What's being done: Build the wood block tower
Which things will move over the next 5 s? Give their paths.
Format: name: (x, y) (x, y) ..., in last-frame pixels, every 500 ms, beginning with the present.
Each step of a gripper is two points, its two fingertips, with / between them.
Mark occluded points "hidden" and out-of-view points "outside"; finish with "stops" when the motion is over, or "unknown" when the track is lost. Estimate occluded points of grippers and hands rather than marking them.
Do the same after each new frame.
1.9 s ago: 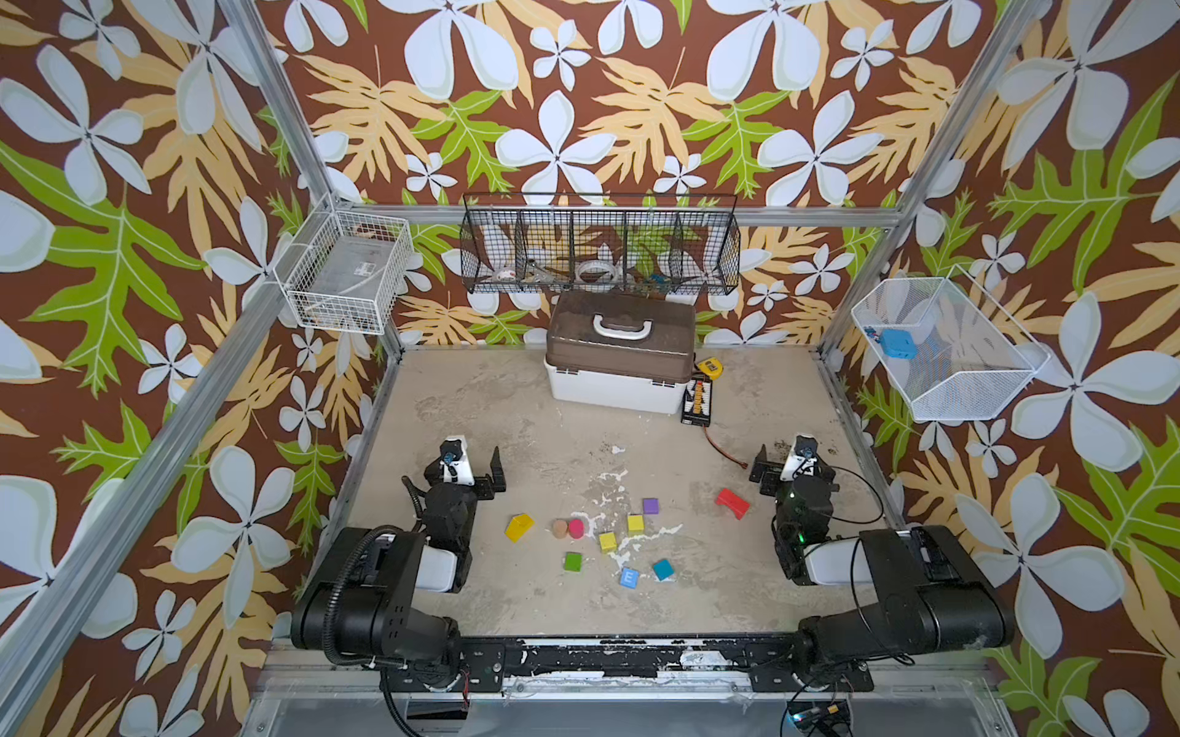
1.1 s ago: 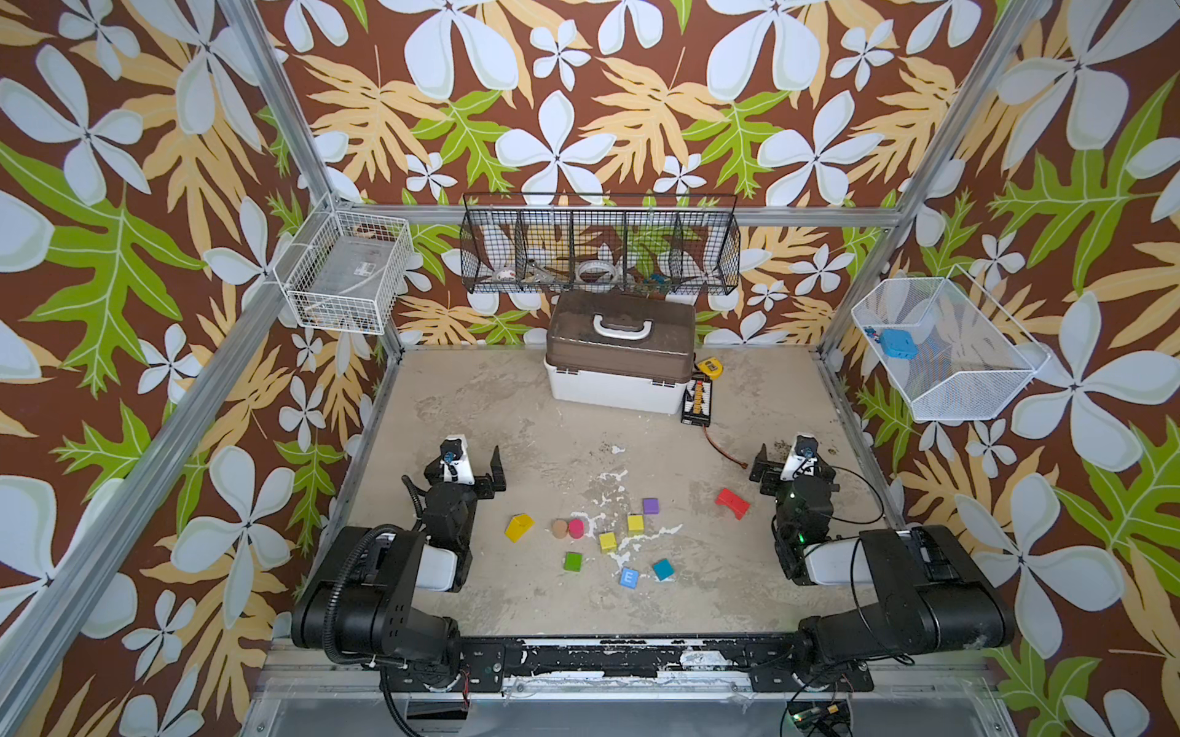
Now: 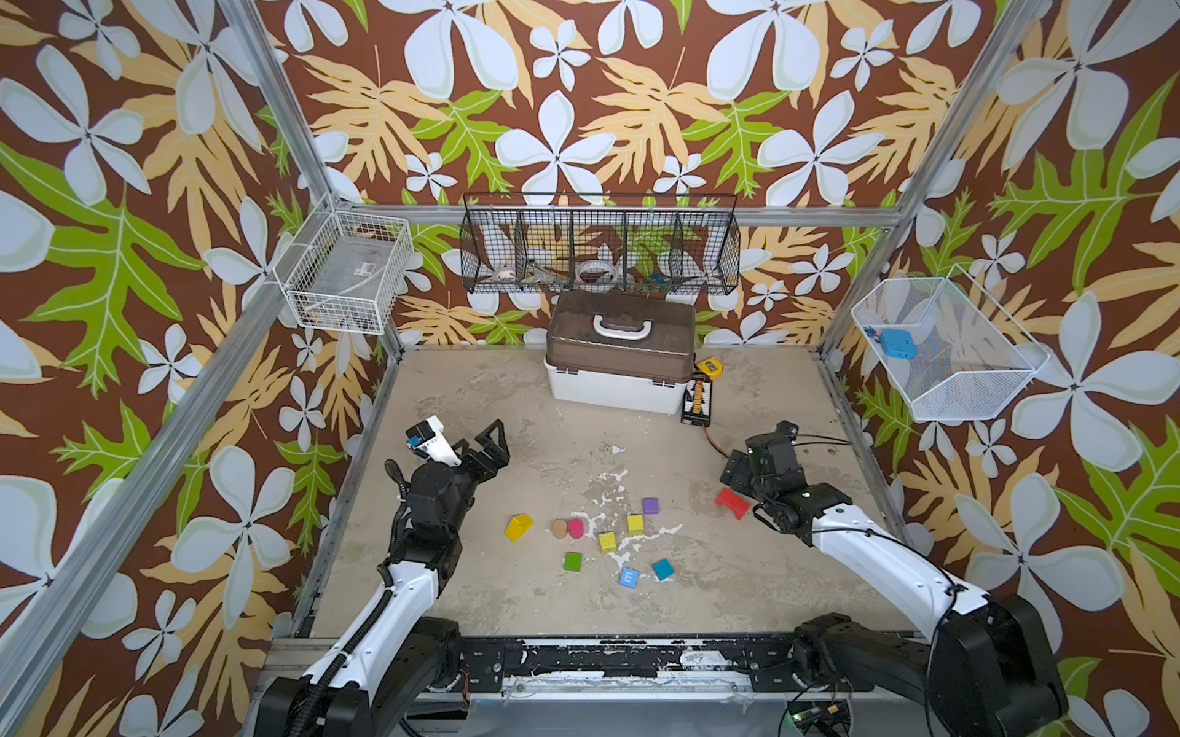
red rectangular block: (732, 501) hidden hidden hidden (686, 496) (686, 496) hidden hidden hidden hidden hidden
robot's right gripper: (729, 463)/(769, 479) (720, 487)/(759, 506) (711, 491)/(747, 507) (704, 490)/(735, 503) (668, 476)/(697, 480) (663, 468)/(699, 469) (664, 488)/(705, 490) (665, 490)/(706, 493) (673, 491)/(699, 494) (644, 468)/(667, 470) (603, 472)/(627, 472)

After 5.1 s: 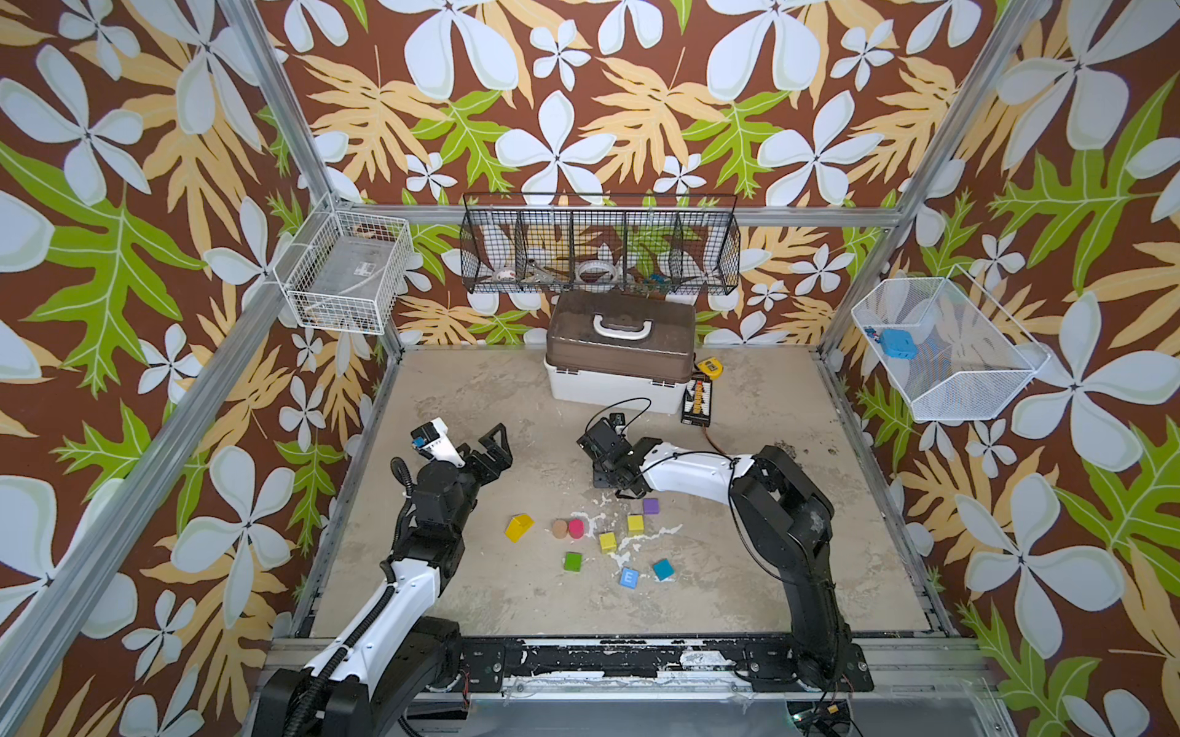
robot's right gripper: (602, 470)/(625, 470) (589, 477)/(618, 474) (605, 468)/(640, 463) (629, 518)/(661, 510) (621, 528)/(648, 521) (622, 531)/(645, 525) (623, 522)/(634, 518) (617, 499)/(629, 496) stops

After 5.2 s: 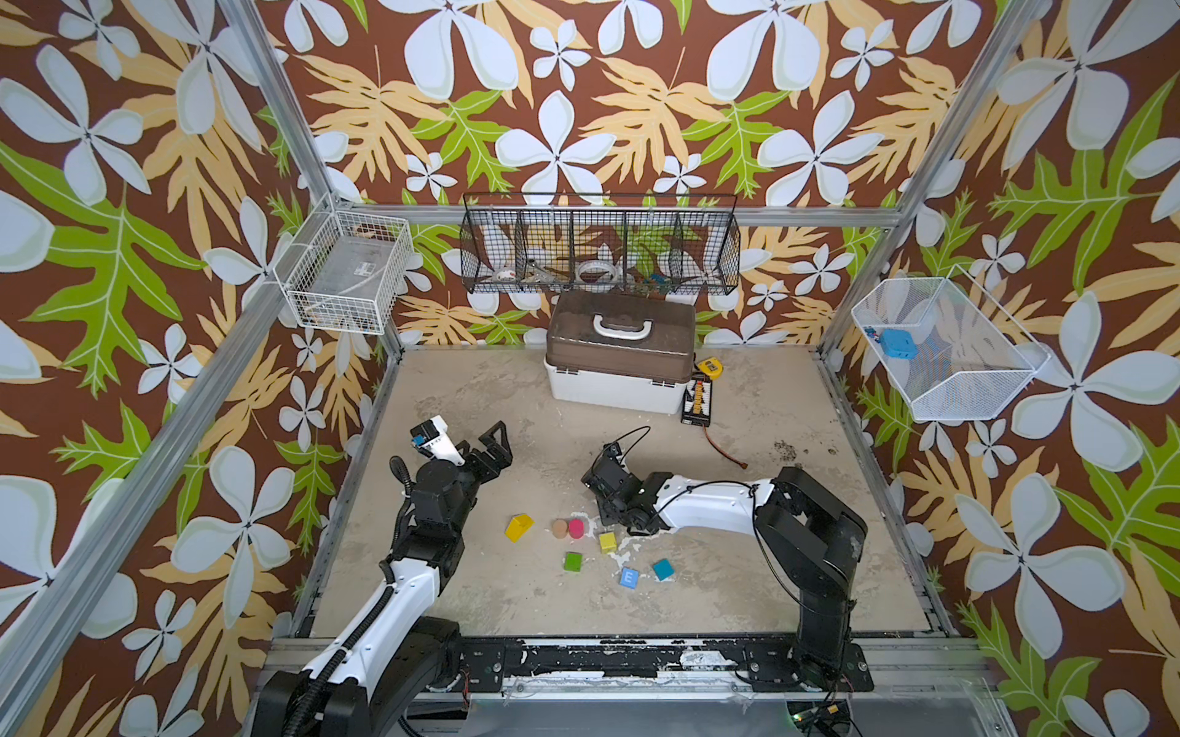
robot's left gripper: (467, 442)/(502, 424) (467, 441)/(502, 424) (468, 441)/(503, 424) (468, 441)/(503, 423) (468, 441)/(503, 423) (468, 440)/(504, 423) (484, 438)/(520, 425) (571, 494)/(599, 508) (602, 546)/(637, 555) (602, 547)/(637, 550) (593, 536)/(628, 553)
robot's right gripper: (608, 501)/(625, 497) (608, 498)/(624, 494) (605, 494)/(620, 491) (607, 493)/(622, 489) (604, 493)/(625, 488) (620, 494)/(644, 488) (626, 508)/(652, 502) (670, 478)/(701, 478) stops

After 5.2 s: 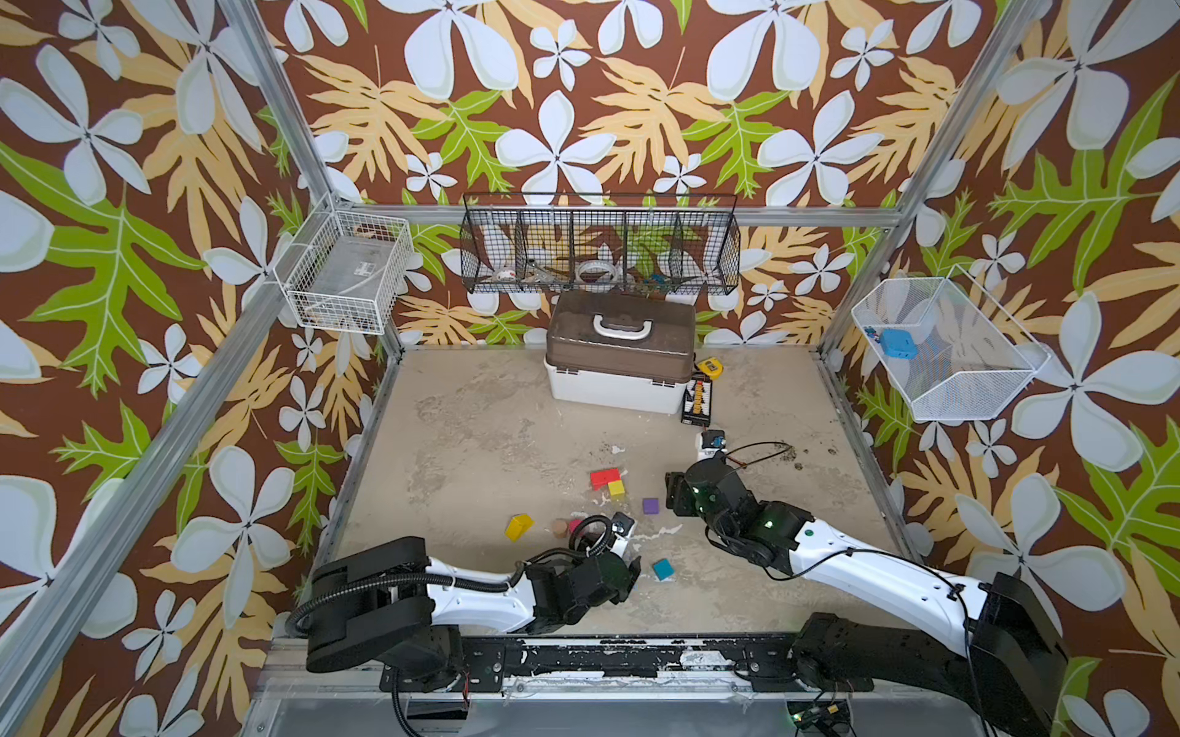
robot's left gripper: (608, 538)/(638, 559) (601, 536)/(629, 556) (596, 539)/(619, 554) (600, 538)/(614, 547) (591, 512)/(605, 518) (593, 505)/(607, 510) (588, 502)/(614, 511) (579, 505)/(599, 513) (587, 510)/(601, 516) (589, 505)/(602, 510) (594, 503)/(604, 508)

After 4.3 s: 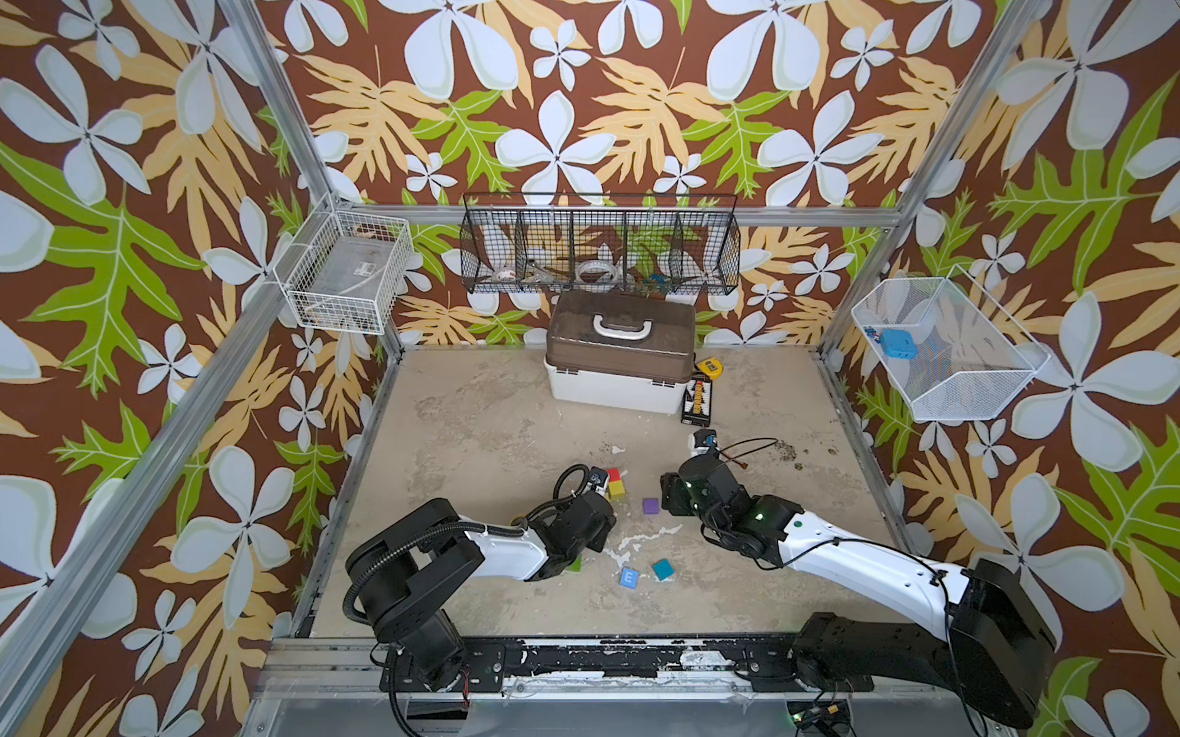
robot's left gripper: (589, 508)/(602, 513) (593, 504)/(604, 509) (593, 503)/(603, 507) (594, 500)/(604, 504) (587, 489)/(611, 498) (539, 424)/(590, 420) (514, 453)/(554, 441) (519, 452)/(558, 441) stops
robot's right gripper: (661, 479)/(693, 480) (661, 478)/(693, 479) (661, 478)/(693, 479) (661, 479)/(693, 480) (661, 479)/(693, 480) (657, 480)/(690, 481) (639, 483)/(667, 481) (635, 490)/(662, 487) (626, 484)/(652, 480) (620, 484)/(646, 480) (630, 489)/(656, 485)

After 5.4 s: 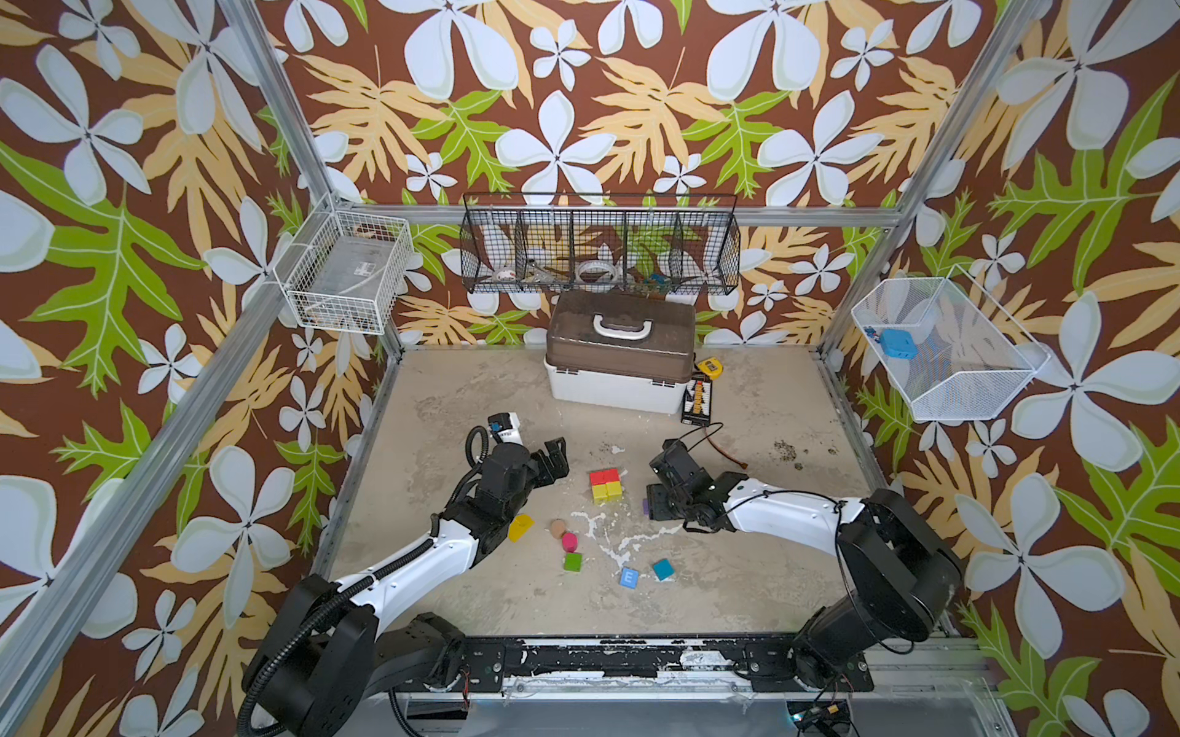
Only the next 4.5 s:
robot's right gripper: (649, 501)/(676, 499) (639, 504)/(665, 500) (641, 505)/(662, 502) (644, 504)/(659, 502) (648, 491)/(660, 489) (615, 462)/(627, 460) (607, 474)/(619, 472) stops

